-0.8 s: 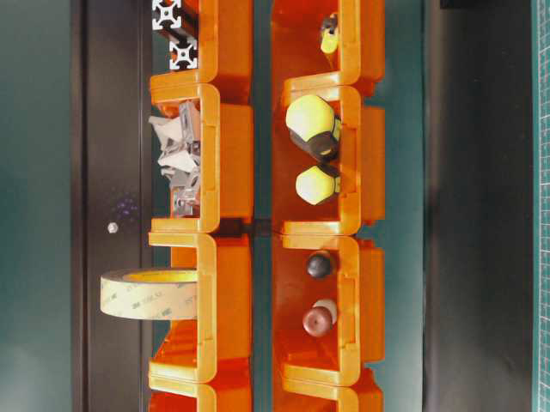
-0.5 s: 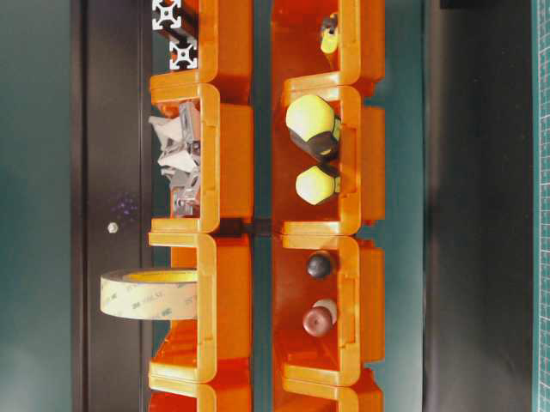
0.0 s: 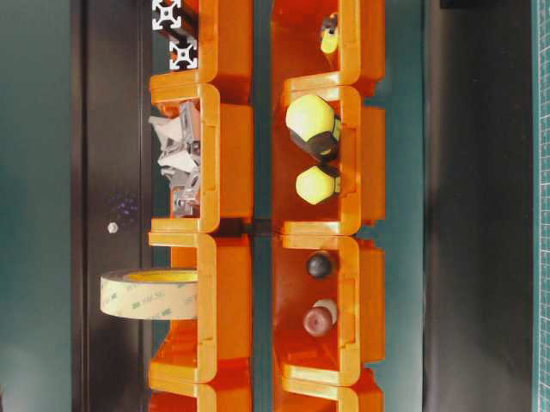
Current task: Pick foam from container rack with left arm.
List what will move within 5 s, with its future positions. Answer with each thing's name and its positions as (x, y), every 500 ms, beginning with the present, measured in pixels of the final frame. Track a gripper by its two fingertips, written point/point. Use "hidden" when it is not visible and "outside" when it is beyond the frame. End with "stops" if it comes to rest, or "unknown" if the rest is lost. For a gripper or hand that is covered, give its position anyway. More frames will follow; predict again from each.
roll of 3M foam tape: (162, 294) (162, 294) (162, 294) (162, 294) (132, 289) (44, 288) (145, 301) (315, 311) (316, 302) hidden hidden
black gripper: outside (16, 328)/(72, 350) (54, 287)/(111, 327) (91, 245)/(151, 304) (74, 241)/(110, 269) outside outside (370, 345)/(385, 386) (372, 322)/(391, 363) (382, 332)/(409, 376) (279, 370)/(291, 398)

